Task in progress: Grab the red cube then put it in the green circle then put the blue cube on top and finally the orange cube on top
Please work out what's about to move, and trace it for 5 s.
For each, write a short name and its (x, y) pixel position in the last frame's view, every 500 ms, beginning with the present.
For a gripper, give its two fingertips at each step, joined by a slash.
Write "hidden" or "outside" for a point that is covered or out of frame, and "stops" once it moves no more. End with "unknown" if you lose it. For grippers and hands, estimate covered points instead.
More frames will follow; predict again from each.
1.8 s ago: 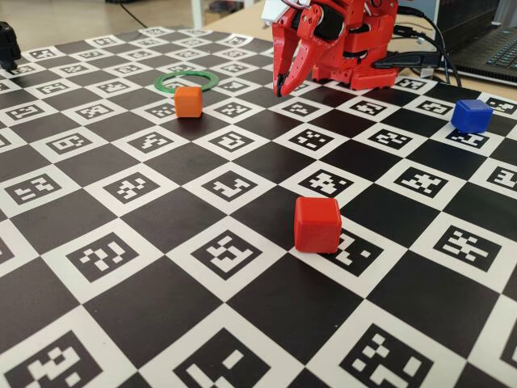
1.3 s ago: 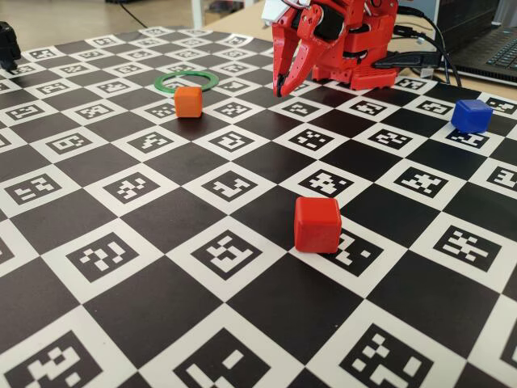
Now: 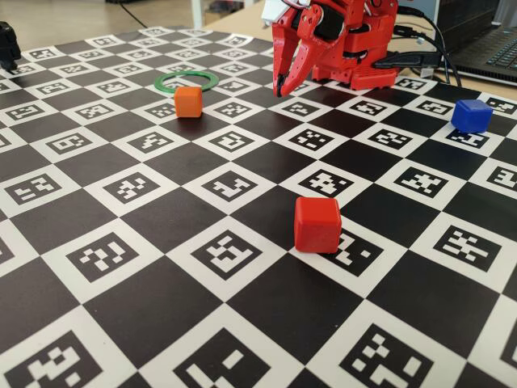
red robot gripper: (283, 95)/(277, 96) (283, 95)/(277, 96) (283, 95)/(277, 96) (279, 92)/(274, 93) (274, 87)/(268, 88) (269, 83)/(264, 83) outside outside (407, 45)/(389, 50) (371, 179)/(354, 164) (336, 219)/(331, 196)

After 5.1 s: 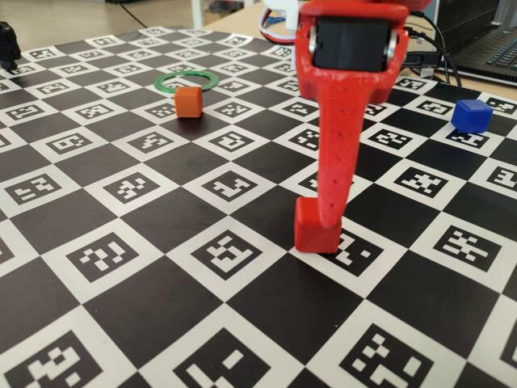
red cube: (317, 225) (314, 227) (313, 228) (313, 228) (315, 217) (314, 178) (275, 36) hidden hidden (190, 21) (192, 47)
red robot gripper: (329, 227)/(326, 202) (331, 245)/(326, 217) (330, 247)/(326, 218) (324, 257)/(322, 222) (320, 247)/(320, 215) (312, 205)/(315, 181) (267, 55)/(282, 50) outside outside (174, 30)/(199, 26) (178, 58)/(201, 52)

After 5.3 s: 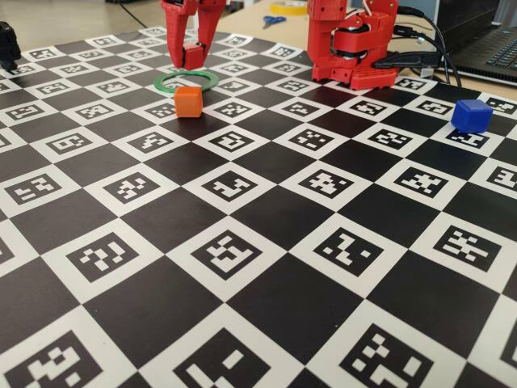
red cube: (192, 57) (194, 69) (192, 72) (188, 72) (185, 72) stops
red robot gripper: (179, 68)/(201, 61) (181, 79)/(203, 74) (179, 82)/(201, 76) (174, 82)/(198, 76) (168, 80)/(197, 74) (163, 68)/(198, 63) (158, 56)/(200, 53) (163, 28)/(213, 30) (207, 15)/(252, 18) (310, 21)/(328, 22) (413, 28)/(404, 26)

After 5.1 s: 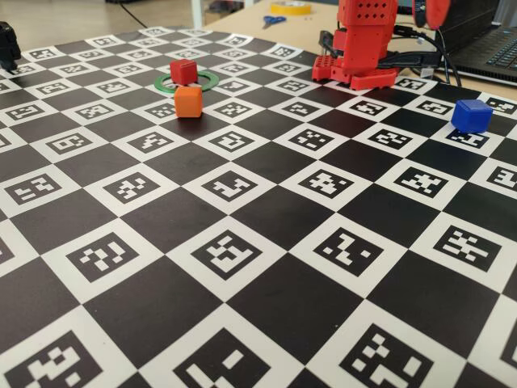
blue cube: (472, 116) (472, 116) (472, 116) (472, 116) (472, 116) (472, 116) (472, 116) (470, 116) (468, 116) (456, 101) (428, 63)
red robot gripper: (434, 29)/(419, 27) (515, 48)/(481, 44) (503, 79)/(470, 67) (492, 106)/(461, 88) (494, 118)/(462, 100) (496, 130)/(463, 112) (491, 133)/(462, 115) (482, 129)/(463, 115) (478, 128)/(462, 116) (465, 112)/(450, 101) (435, 73)/(422, 63)

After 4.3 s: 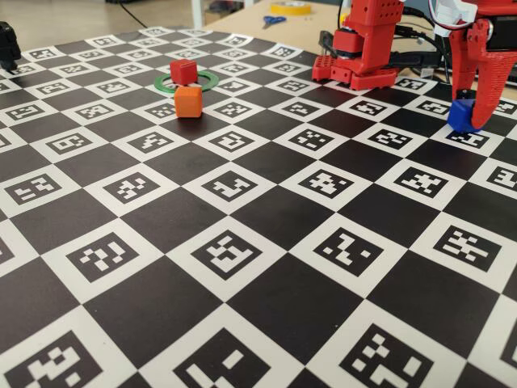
blue cube: (467, 116) (439, 78) (378, 42) (275, 11) hidden (193, 1) (170, 7) (165, 9) (163, 15) (173, 31) (178, 41)
red robot gripper: (477, 128)/(460, 116) (447, 89)/(433, 78) (381, 51)/(376, 42) (267, 17)/(280, 11) outside outside (157, 12)/(182, 8) (151, 13)/(176, 10) (149, 20)/(175, 16) (159, 37)/(184, 31) (164, 48)/(189, 41)

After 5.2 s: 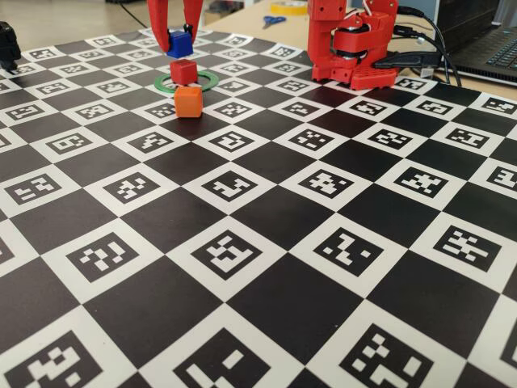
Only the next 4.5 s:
red robot gripper: (166, 52)/(190, 45) (168, 56)/(192, 48) (171, 58)/(195, 50) (170, 58)/(194, 50) (166, 60)/(195, 51) (166, 62)/(200, 52) (158, 37)/(194, 27) (160, 17)/(200, 8) (171, 41)/(220, 34) (179, 63)/(235, 58)

